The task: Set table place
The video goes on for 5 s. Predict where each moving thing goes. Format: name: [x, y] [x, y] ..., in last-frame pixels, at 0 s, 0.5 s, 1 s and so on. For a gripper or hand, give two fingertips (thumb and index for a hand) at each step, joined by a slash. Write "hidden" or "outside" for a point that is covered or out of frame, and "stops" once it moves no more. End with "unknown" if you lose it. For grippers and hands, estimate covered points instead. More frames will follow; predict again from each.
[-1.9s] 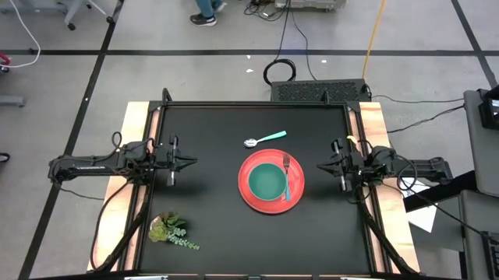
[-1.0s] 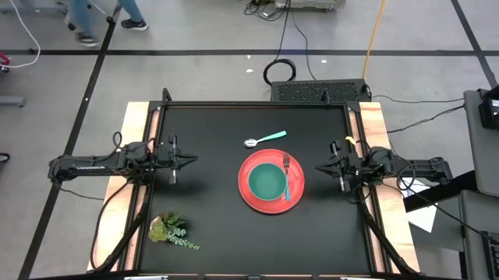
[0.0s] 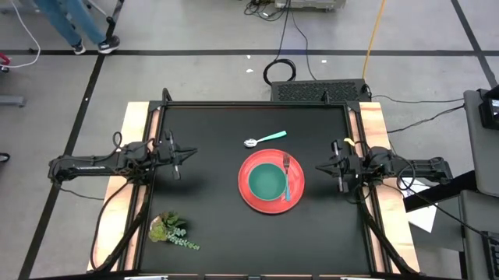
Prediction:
left gripper: [197, 149]/[197, 151] [199, 145]/[199, 147] [209, 137]/[209, 139] [221, 128]/[221, 130] [233, 120]/[233, 121] [235, 114]/[235, 116] [239, 109]/[239, 110] [243, 110]/[243, 111] [246, 108]/[246, 109] [253, 109]/[253, 110] [261, 110]/[261, 111]

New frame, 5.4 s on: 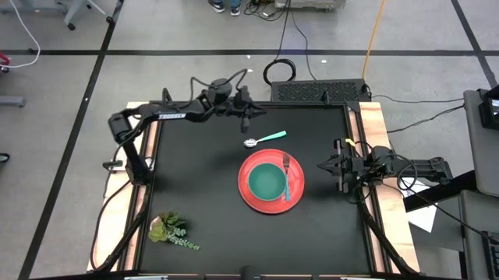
left gripper: [267, 110]/[267, 112] [271, 113]/[271, 115] [269, 117]/[269, 119] [267, 123]/[267, 124] [264, 126]/[264, 128] [263, 130]/[263, 132] [262, 129]/[263, 134] [261, 129]/[263, 136] [260, 130]/[263, 138] stops

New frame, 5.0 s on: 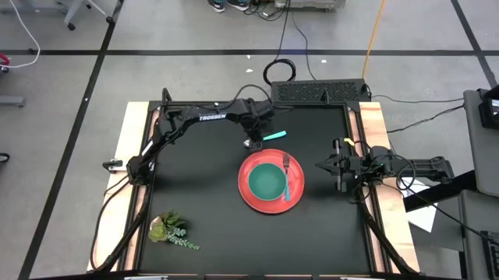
left gripper: [259, 131]/[262, 142] [259, 133]/[262, 143] [258, 134]/[261, 144] [259, 135]/[262, 144] [262, 131]/[264, 140] [264, 128]/[267, 136] [262, 131]/[264, 140] [260, 128]/[263, 138] [261, 130]/[264, 139] [259, 125]/[262, 134] [253, 110]/[256, 119]

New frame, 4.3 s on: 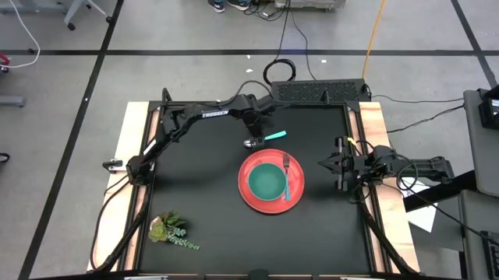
left gripper: [261, 131]/[264, 140] [256, 116]/[258, 125] [250, 101]/[253, 111] [243, 90]/[245, 100] [228, 96]/[231, 106] [213, 102]/[216, 111] [203, 112]/[207, 120] [201, 119]/[205, 127] [203, 128]/[206, 133] [206, 138]/[207, 142] [208, 147]/[208, 149]

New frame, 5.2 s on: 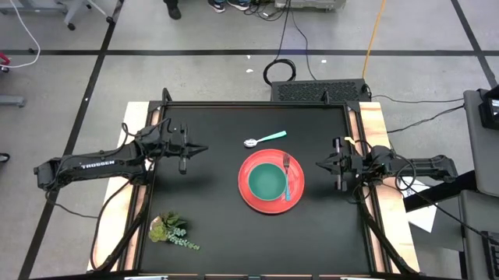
right gripper: [315, 164]/[315, 163] [312, 150]/[313, 149] [305, 139]/[306, 138] [295, 132]/[296, 131] [291, 132]/[292, 130] [284, 125]/[284, 123] [275, 118]/[275, 116] [268, 114]/[268, 112] [261, 110]/[261, 109] [257, 111]/[257, 109] [255, 108]/[255, 107]

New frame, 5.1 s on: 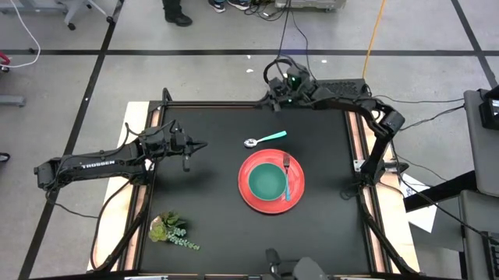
right gripper: [254, 107]/[254, 105] [251, 103]/[251, 101] [257, 117]/[255, 115] [265, 122]/[262, 117] [260, 128]/[254, 119] [260, 131]/[253, 122] [261, 136]/[255, 127] [262, 140]/[256, 130] [263, 141]/[257, 131] [263, 143]/[258, 133] [263, 144]/[258, 135]
human hand: outside outside outside [298, 277]/[290, 267] [284, 278]/[274, 273] stops

